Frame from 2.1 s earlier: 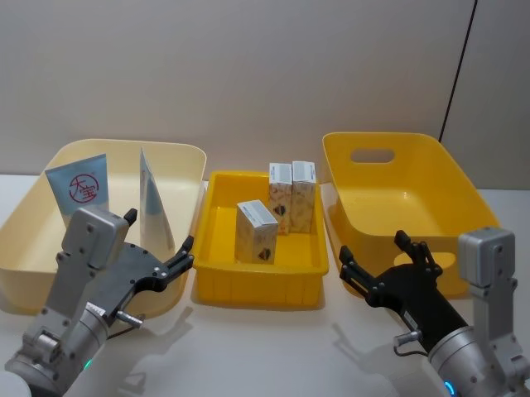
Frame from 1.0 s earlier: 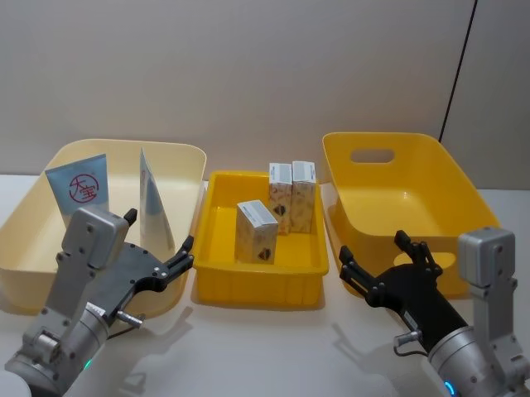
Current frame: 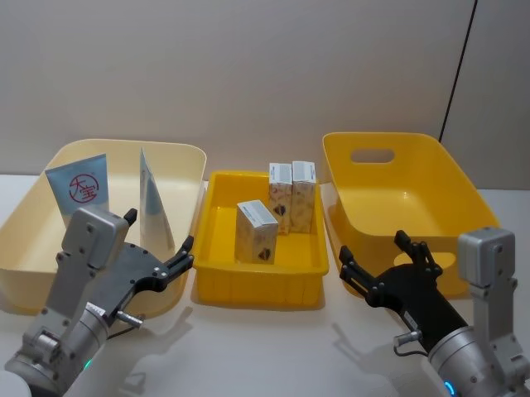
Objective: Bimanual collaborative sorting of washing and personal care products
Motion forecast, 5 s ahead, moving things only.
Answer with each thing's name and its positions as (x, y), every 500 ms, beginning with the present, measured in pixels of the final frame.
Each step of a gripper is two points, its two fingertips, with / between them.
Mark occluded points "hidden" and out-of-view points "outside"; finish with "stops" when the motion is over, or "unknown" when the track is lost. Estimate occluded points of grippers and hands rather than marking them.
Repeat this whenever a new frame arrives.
patterned soap box: (256, 232) (256, 232) (256, 232) (256, 232) (256, 232) (256, 232) (256, 232) (256, 232) (253, 232) (253, 222) (284, 187)
robot's right gripper: (346, 252)/(399, 236) (321, 239)/(376, 220) (275, 224)/(331, 203) (265, 227)/(320, 212) (264, 226)/(316, 216) (248, 224)/(298, 214) (235, 226)/(285, 214) (230, 226)/(274, 215) (238, 224)/(262, 218) (240, 213)/(261, 207) (254, 169)/(275, 164)

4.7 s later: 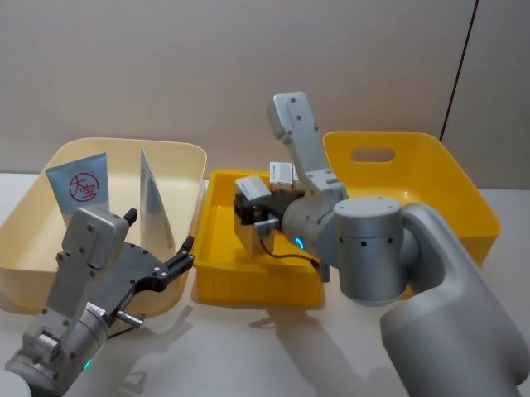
patterned soap box: (254, 215) (304, 168) (357, 138) (422, 173) (439, 220) stops
robot's left gripper: (134, 207)/(189, 235) (134, 208)/(189, 235) (134, 207)/(189, 235) (134, 208)/(189, 235) (134, 208)/(189, 235) (130, 203)/(185, 231) (119, 182)/(175, 207) (105, 169)/(162, 193) (111, 179)/(166, 203) (117, 185)/(169, 206) (120, 187)/(169, 205)
robot's right gripper: (243, 199)/(264, 193) (272, 144)/(294, 140) (348, 112)/(371, 109) (424, 129)/(456, 128) (449, 146)/(505, 146) (459, 151)/(516, 151) (462, 152)/(519, 153) stops

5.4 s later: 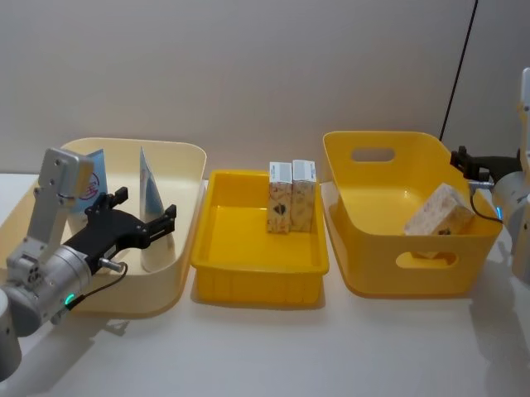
blue and white tube: (156, 214) (155, 214) (155, 214) (154, 213) (153, 210) (155, 196) (162, 150) (177, 101) (183, 81) (185, 67) (189, 65)
robot's left gripper: (125, 185)/(172, 204) (132, 186)/(177, 204) (138, 187)/(175, 202) (147, 191)/(166, 199) (149, 192)/(164, 198) (152, 179)/(166, 186) (162, 132)/(176, 140) (179, 78)/(193, 89) (186, 55)/(200, 67) (188, 48)/(202, 60) (193, 47)/(207, 59)
robot's right gripper: (463, 152)/(520, 153) (463, 152)/(520, 153) (463, 152)/(520, 153) (463, 152)/(520, 153) (463, 152)/(520, 153) (463, 152)/(520, 153) (463, 152)/(520, 153) (463, 152)/(520, 153) (446, 134)/(502, 132) (408, 104)/(463, 97) (379, 96)/(434, 84)

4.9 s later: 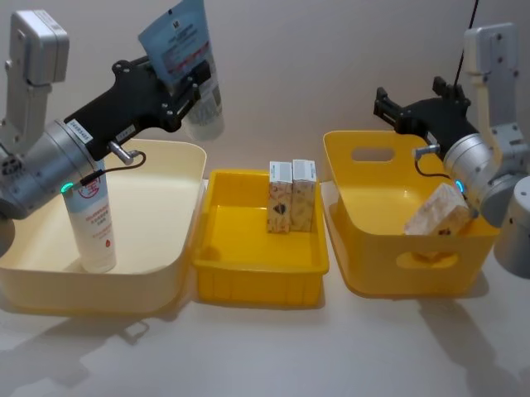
blue and white tube: (187, 65) (195, 65) stops
robot's left gripper: (190, 46)/(204, 59) (201, 46)/(215, 58) stops
robot's right gripper: (382, 94)/(437, 82) (364, 112)/(417, 94) (338, 133)/(384, 106) (327, 135)/(373, 107) (301, 143)/(344, 111) (285, 146)/(327, 110) (243, 145)/(286, 103) (199, 149)/(243, 102) (192, 138)/(239, 95) (196, 127)/(245, 87) (186, 120)/(235, 82)

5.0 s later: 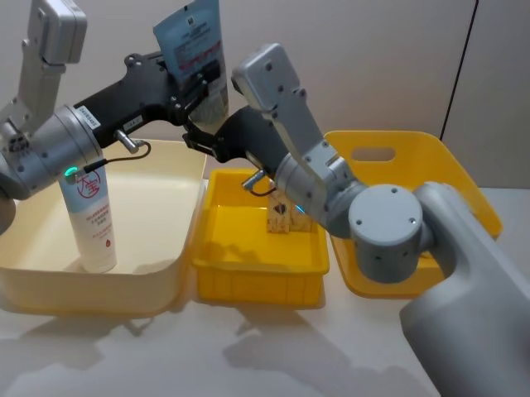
blue and white tube: (196, 64) (196, 64) (196, 64) (196, 64) (196, 65) (196, 65) (196, 64) (196, 62) (219, 39) (297, 52) (368, 85)
robot's left gripper: (202, 45)/(215, 58) (202, 45)/(215, 58) (202, 45)/(215, 58) (202, 45)/(215, 58) (202, 45)/(215, 58) (202, 45)/(215, 58) (202, 44)/(217, 58) (193, 34)/(228, 68) (188, 30)/(231, 73) stops
robot's right gripper: (186, 120)/(235, 82) (181, 118)/(230, 80) (182, 114)/(224, 81) (186, 110)/(218, 85) (186, 109)/(218, 85) (186, 109)/(218, 85) (186, 109)/(218, 85) (186, 109)/(217, 84) (202, 82)/(235, 56) (288, 90)/(320, 65) (376, 87)/(409, 65)

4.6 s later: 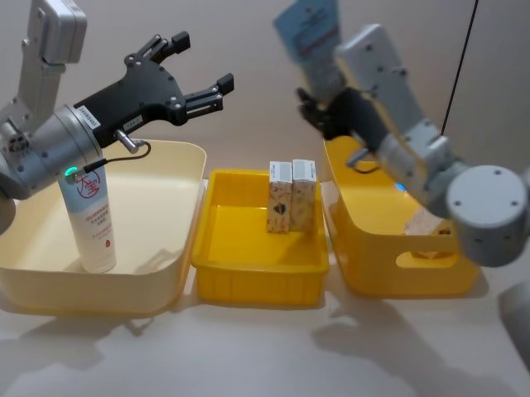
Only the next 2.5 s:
patterned soap box: (439, 220) (439, 220) (440, 221) (425, 219) (406, 216) (392, 226)
blue and white tube: (316, 56) (381, 92) (447, 128) (422, 168) (374, 210) (372, 212)
robot's right gripper: (304, 91)/(336, 66) (391, 85)/(425, 64) (432, 80)/(480, 60) (441, 81)/(496, 61) (445, 80)/(499, 61) (446, 80)/(500, 62)

